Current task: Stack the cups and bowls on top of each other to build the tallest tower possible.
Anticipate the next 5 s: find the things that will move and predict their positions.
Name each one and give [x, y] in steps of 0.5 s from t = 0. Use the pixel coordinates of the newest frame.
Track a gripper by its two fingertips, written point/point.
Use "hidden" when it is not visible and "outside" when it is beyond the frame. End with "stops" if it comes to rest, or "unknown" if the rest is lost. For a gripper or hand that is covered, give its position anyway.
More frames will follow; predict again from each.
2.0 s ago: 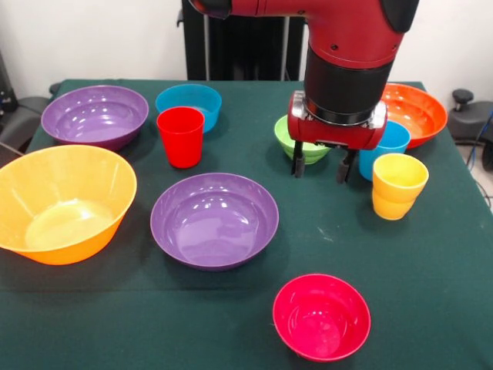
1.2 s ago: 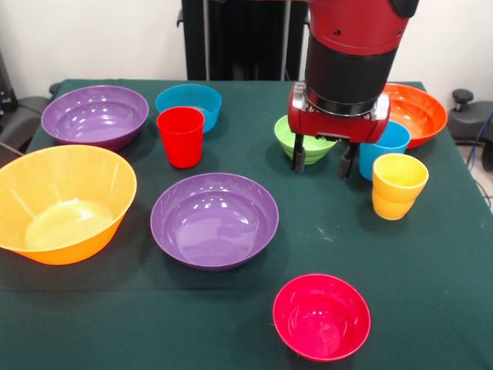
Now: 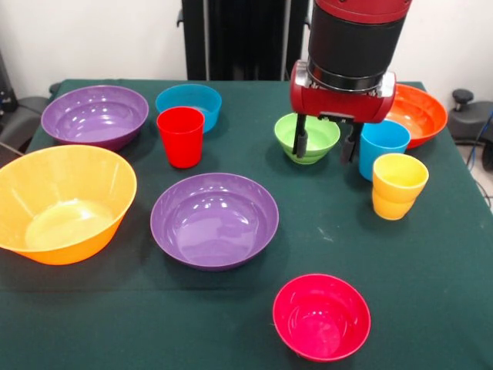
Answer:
gripper: [342, 164]/[308, 159] [342, 151]/[309, 146] [342, 141]/[310, 137] [338, 141]/[306, 137] [328, 135]/[297, 131] [325, 126]/[295, 122] [325, 125]/[296, 121] [335, 115]/[306, 112] [348, 110]/[319, 107] [351, 108]/[323, 106] [354, 105]/[327, 103]

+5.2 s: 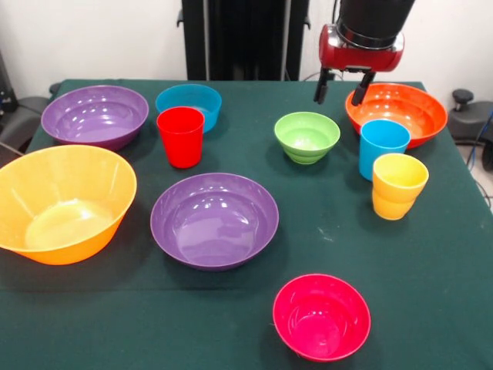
gripper: [354, 105]/[327, 103] [356, 105]/[329, 104] [361, 95]/[334, 94] [366, 93]/[339, 92] [360, 96]/[332, 95] [341, 105]/[313, 104] [348, 108]/[321, 107] [361, 100]/[335, 100] [361, 98]/[335, 98] [362, 96]/[335, 96] [367, 95]/[340, 95]

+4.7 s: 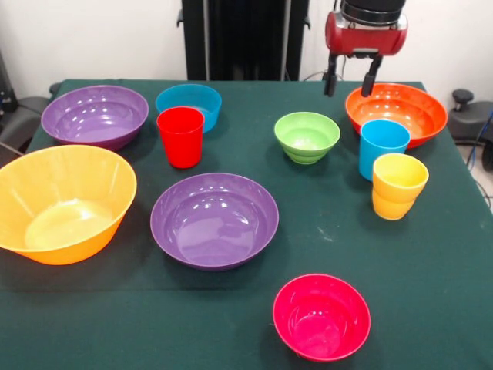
gripper: [365, 96]/[338, 95] [367, 96]/[340, 96] [360, 101]/[335, 100] [353, 103]/[328, 102] [354, 101]/[329, 101] [367, 98]/[343, 98] [366, 98]/[342, 97] [365, 97]/[341, 97] [364, 98]/[341, 98] [357, 102]/[334, 101] [353, 105]/[331, 104]

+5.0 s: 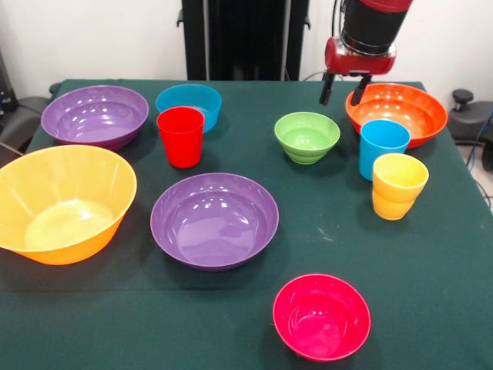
gripper: [353, 105]/[331, 104] [354, 104]/[332, 104] [356, 103]/[334, 103] [358, 103]/[336, 102] [359, 102]/[337, 102] [351, 107]/[330, 106] [345, 107]/[324, 107] [345, 108]/[324, 107] [350, 110]/[330, 109] [360, 115]/[339, 114] [366, 118]/[344, 117]

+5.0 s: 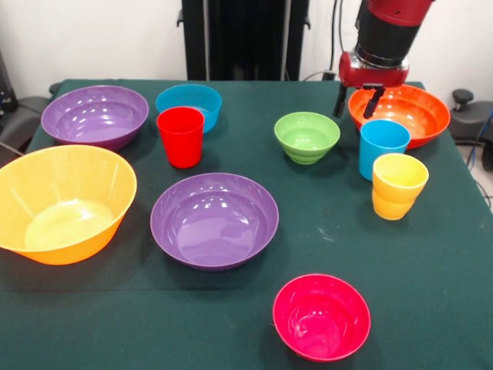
orange bowl: [399, 116] [399, 116] [399, 116] [399, 116] [398, 116] [393, 116] [385, 116] [381, 114] [379, 113] stops
green bowl: [307, 137] [307, 137] [307, 137] [307, 137] [307, 137] [305, 138] [299, 139] stops
gripper: [366, 118]/[344, 117] [367, 122]/[345, 122] [367, 129]/[346, 129] [366, 133]/[346, 133] [365, 134]/[344, 134] [364, 135]/[344, 135] [352, 136]/[331, 135] [349, 138]/[329, 137] stops

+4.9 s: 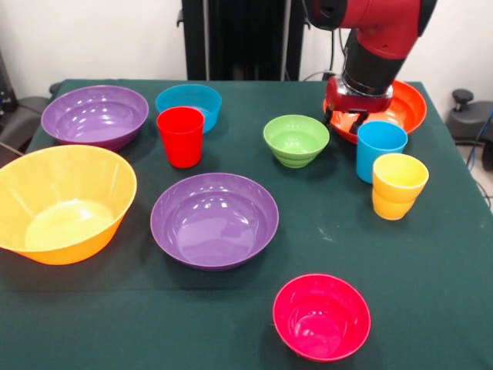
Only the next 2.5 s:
orange bowl: [375, 111] [375, 111] [374, 112] [371, 115] [365, 118] [364, 119]
green bowl: [296, 140] [296, 140] [295, 141] [292, 142] [286, 144] [284, 144]
gripper: [349, 139]/[328, 138] [349, 139]/[328, 138] [349, 139]/[328, 138] [348, 140]/[327, 139] [343, 143]/[321, 141] [336, 142]/[324, 141]

